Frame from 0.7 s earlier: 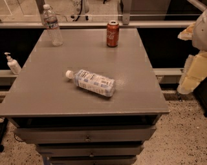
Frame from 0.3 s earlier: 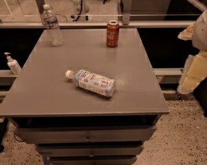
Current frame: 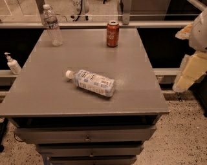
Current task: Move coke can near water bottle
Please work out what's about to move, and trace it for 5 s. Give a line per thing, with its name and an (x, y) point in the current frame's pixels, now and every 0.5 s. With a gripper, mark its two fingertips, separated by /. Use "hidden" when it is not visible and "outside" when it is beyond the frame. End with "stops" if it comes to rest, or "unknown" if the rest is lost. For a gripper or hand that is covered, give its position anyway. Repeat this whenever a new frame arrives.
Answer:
red coke can: (113, 34) (113, 34) (113, 34) (113, 34) (113, 34) (113, 34) (113, 34) (113, 34) (113, 33) (111, 32) (99, 28)
robot gripper with yellow fingers: (177, 89)/(177, 35) (155, 75)/(162, 29) (136, 65)/(148, 25) (120, 56)/(136, 23) (114, 53)/(133, 22) (111, 49)/(132, 21) (104, 41)/(128, 18) (102, 37)/(126, 17) (102, 33)/(120, 20) (102, 30)/(112, 23) (91, 25)/(100, 18)

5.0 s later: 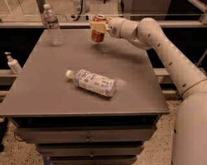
red coke can: (99, 28) (81, 25) (71, 25) (65, 28) (64, 30) (65, 31) (66, 32) (68, 33) (70, 34) stops
robot gripper with yellow fingers: (91, 25)/(100, 18) (72, 22)/(81, 14) (61, 24)/(70, 14) (55, 28)/(63, 16) (54, 30)/(62, 18) (54, 31)/(63, 19) (56, 32)/(64, 21) (58, 32)/(66, 21) (58, 36)/(69, 20) (62, 40)/(76, 19) (74, 40)/(89, 17)

